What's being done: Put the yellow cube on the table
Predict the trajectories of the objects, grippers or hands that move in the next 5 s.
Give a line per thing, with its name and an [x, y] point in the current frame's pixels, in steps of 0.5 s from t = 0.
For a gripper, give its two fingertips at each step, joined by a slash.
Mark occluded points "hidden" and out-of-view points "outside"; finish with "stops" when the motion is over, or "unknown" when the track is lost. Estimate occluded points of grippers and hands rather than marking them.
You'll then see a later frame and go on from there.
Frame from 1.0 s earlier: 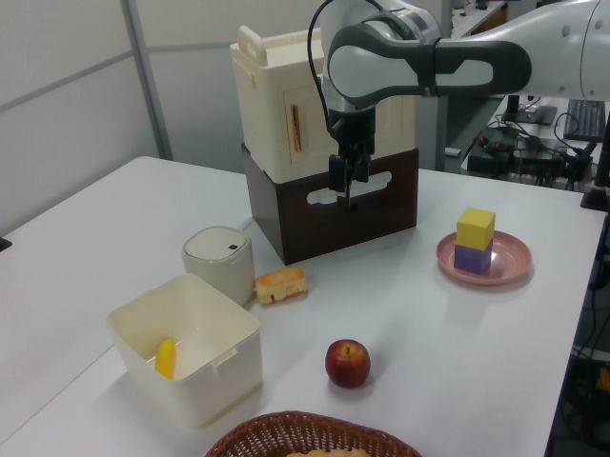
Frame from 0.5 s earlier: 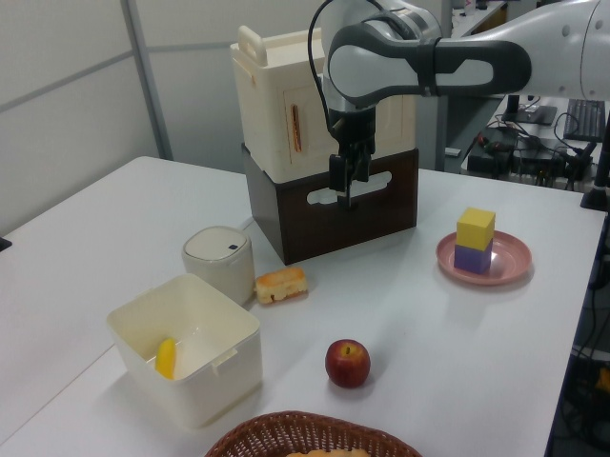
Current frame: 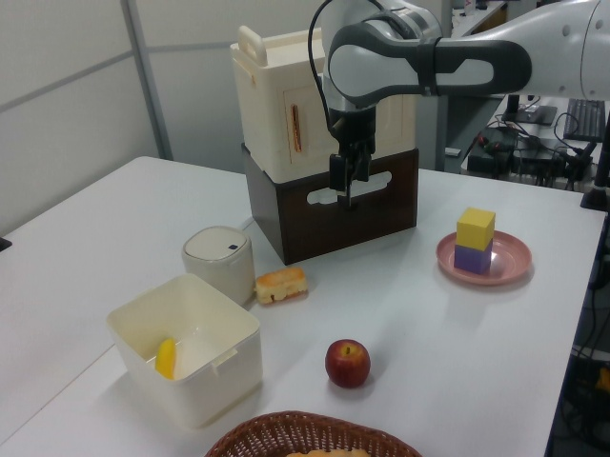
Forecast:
yellow cube: [476, 228] [476, 228] [476, 228] [476, 228] [476, 228] [476, 228] [476, 228] [476, 228] [475, 228] [471, 223] [439, 214]
gripper: [363, 181]/[345, 205] [362, 182]/[345, 205] [363, 181]/[345, 205] [363, 181]/[345, 204] [373, 178]/[355, 202] [429, 168]/[411, 190] [482, 182]/[469, 202] [487, 203]/[474, 222] [483, 217]/[470, 235] [479, 217]/[470, 229] [443, 202]/[433, 216]

